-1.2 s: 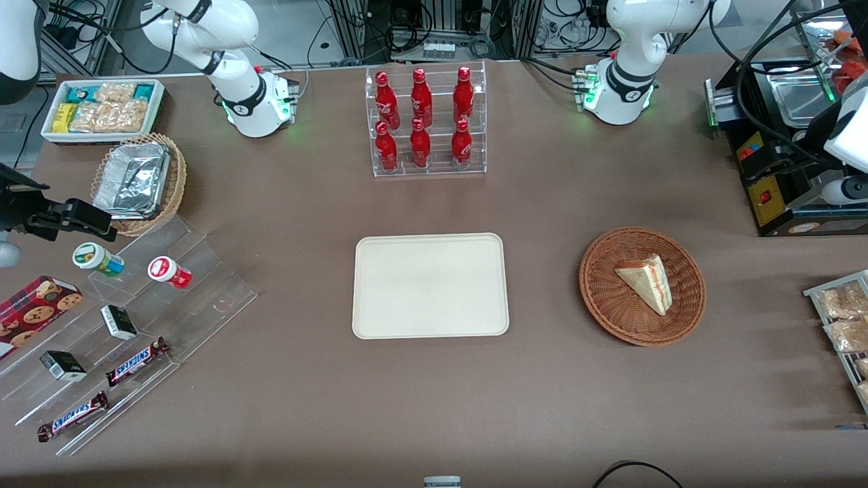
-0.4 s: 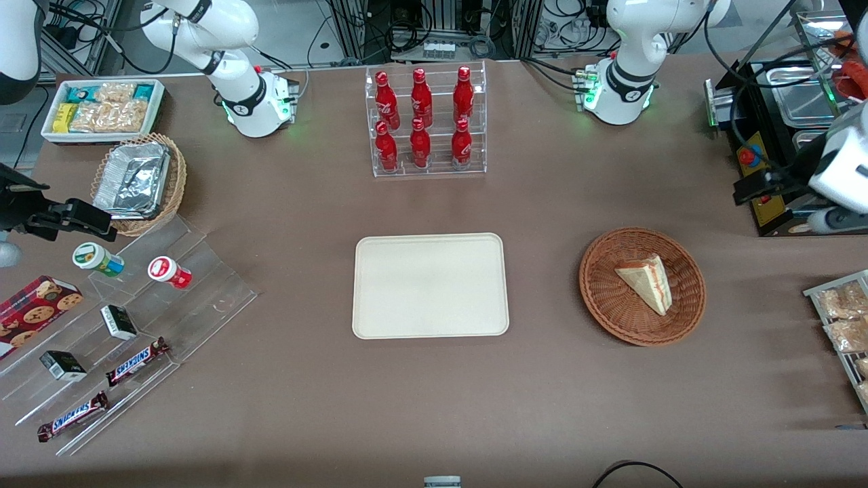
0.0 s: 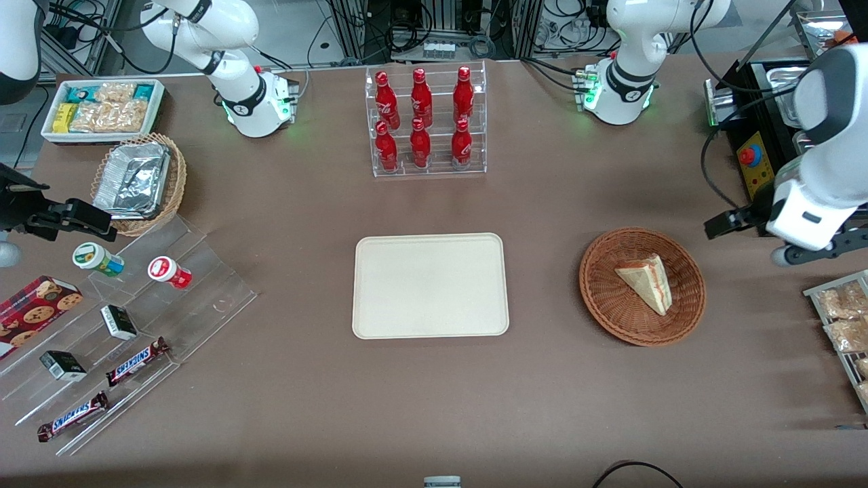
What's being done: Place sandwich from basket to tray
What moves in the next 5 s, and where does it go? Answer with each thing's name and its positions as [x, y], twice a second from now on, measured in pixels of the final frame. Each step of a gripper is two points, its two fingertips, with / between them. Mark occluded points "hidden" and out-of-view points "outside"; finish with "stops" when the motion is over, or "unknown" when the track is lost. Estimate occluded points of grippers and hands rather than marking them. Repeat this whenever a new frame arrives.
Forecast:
triangular sandwich: [647, 282] [647, 282] [647, 282] [647, 282] [647, 282] [632, 282] [614, 283] [595, 283] [534, 279] [478, 275] [464, 277]
gripper: [711, 233]/[757, 221] [681, 263]/[715, 241] [652, 279]/[681, 256] [639, 281]/[668, 259] [635, 284]/[656, 267] [640, 279]/[648, 272] [641, 272]/[648, 268] [595, 265]/[602, 262] [519, 258]/[527, 257] [476, 257]/[483, 257] [464, 263]/[471, 264]

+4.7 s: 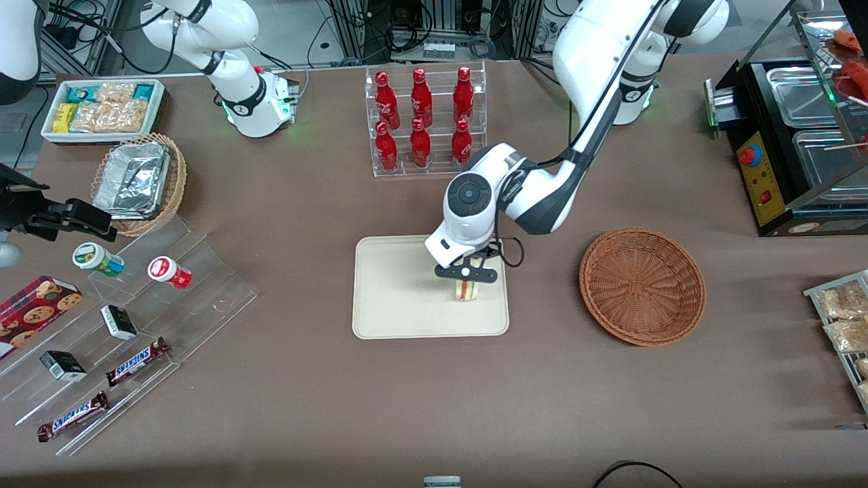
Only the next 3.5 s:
gripper: [467, 257]/[474, 258] [463, 265]/[470, 265] [456, 267]/[474, 269] [445, 268]/[481, 271] [449, 270]/[486, 273] [476, 282]/[518, 280] [565, 283]/[613, 280] [654, 252]/[704, 249]

